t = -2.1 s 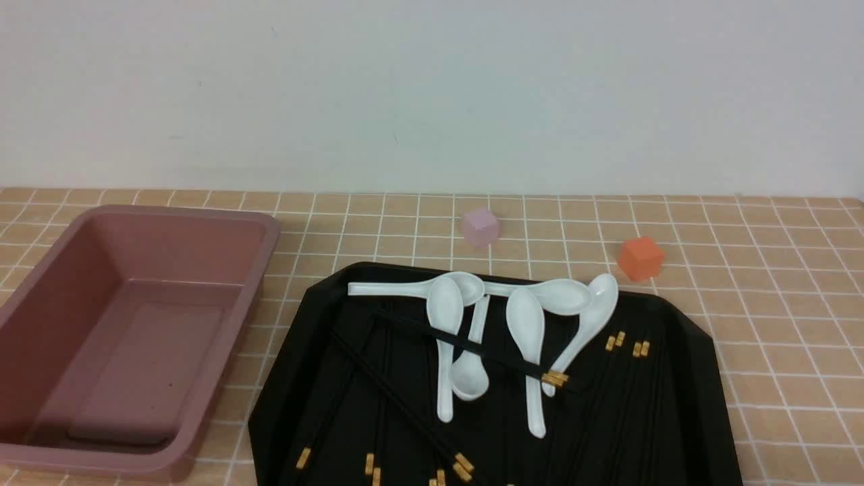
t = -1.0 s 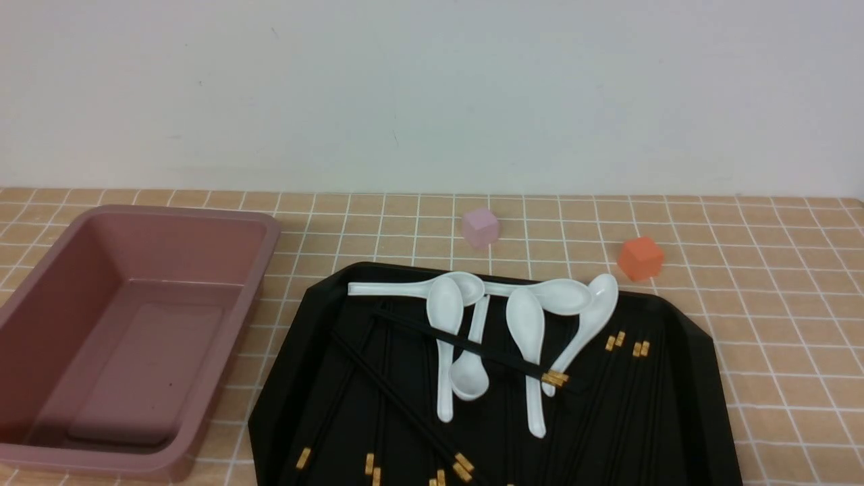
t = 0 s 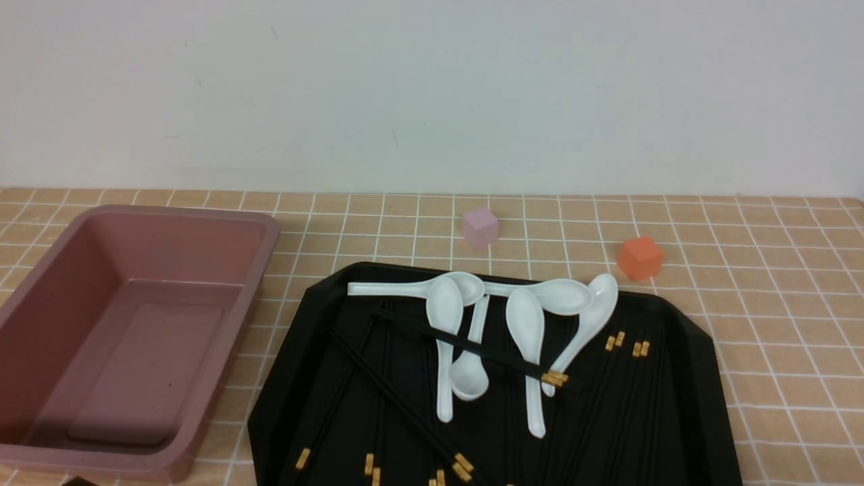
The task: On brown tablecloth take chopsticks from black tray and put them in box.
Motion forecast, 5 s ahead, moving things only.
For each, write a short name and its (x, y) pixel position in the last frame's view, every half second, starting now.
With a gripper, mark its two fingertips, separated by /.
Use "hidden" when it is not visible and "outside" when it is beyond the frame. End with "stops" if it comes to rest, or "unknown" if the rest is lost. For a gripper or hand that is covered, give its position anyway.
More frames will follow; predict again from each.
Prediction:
pair of black chopsticks with gold ends: (471, 347) (471, 347) (471, 347) (471, 347) (471, 347) (471, 347) (471, 347) (471, 347) (471, 350) (398, 334) (220, 293)
robot's left gripper: outside (78, 426)/(79, 425) (210, 356)/(211, 356) (385, 294)/(421, 315) (481, 333)/(488, 368) (506, 327)/(502, 361) (521, 341)/(518, 374) (514, 342)/(508, 374) (506, 353)/(500, 378) (510, 334)/(508, 345) (393, 125)/(400, 138)

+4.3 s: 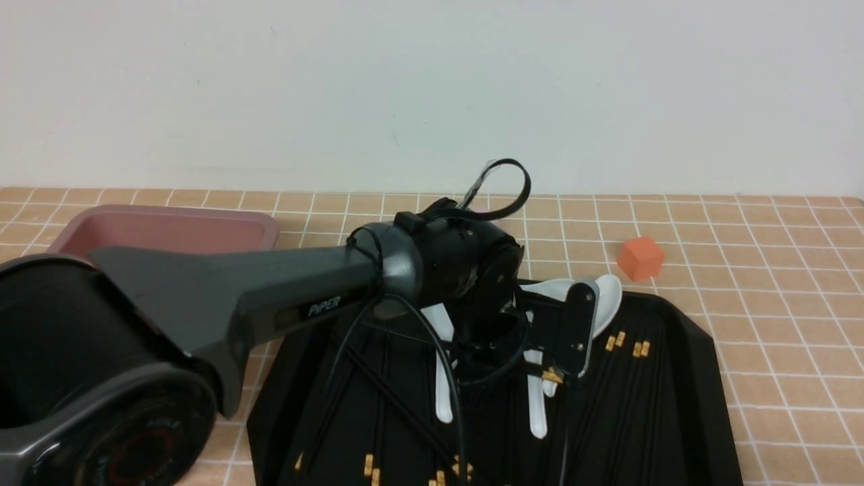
pair of black chopsticks with gold ends: (470, 351) (291, 309) (113, 268) (79, 301) (127, 343) (158, 364) stops
robot's left gripper: (504, 359)/(501, 370) (516, 217)/(517, 230) (125, 164)/(140, 168) (105, 234)/(118, 233) (129, 292)/(145, 290) (97, 265)/(121, 261) (23, 272)/(23, 272) outside outside outside outside

